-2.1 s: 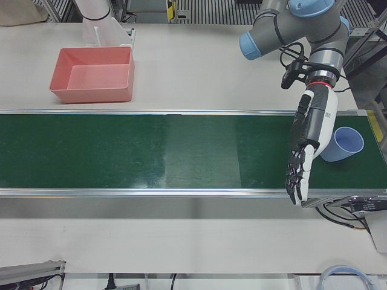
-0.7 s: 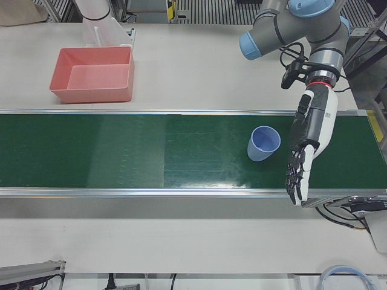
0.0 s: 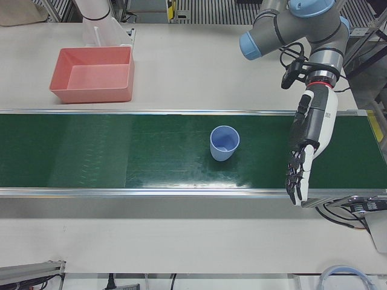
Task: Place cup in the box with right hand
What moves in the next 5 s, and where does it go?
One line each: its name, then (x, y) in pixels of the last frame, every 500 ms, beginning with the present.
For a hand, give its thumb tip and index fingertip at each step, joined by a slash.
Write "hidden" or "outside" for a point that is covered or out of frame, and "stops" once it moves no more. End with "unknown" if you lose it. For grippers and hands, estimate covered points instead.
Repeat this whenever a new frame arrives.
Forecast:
blue plastic cup: (224, 143) (195, 143) (166, 143) (138, 143) (111, 143) (83, 143) (56, 142) (32, 142) hidden hidden hidden

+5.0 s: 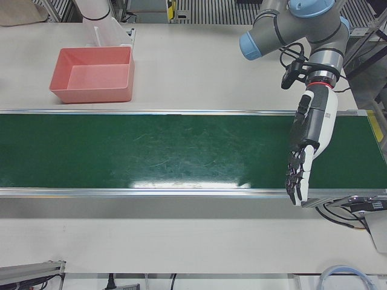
blue plastic cup: hidden hidden hidden hidden hidden hidden hidden hidden (67, 52) (75, 69) (81, 82)
left robot hand: outside outside outside outside outside outside outside outside (66, 34)/(72, 58) (37, 17)/(39, 53) (16, 5)/(14, 50)

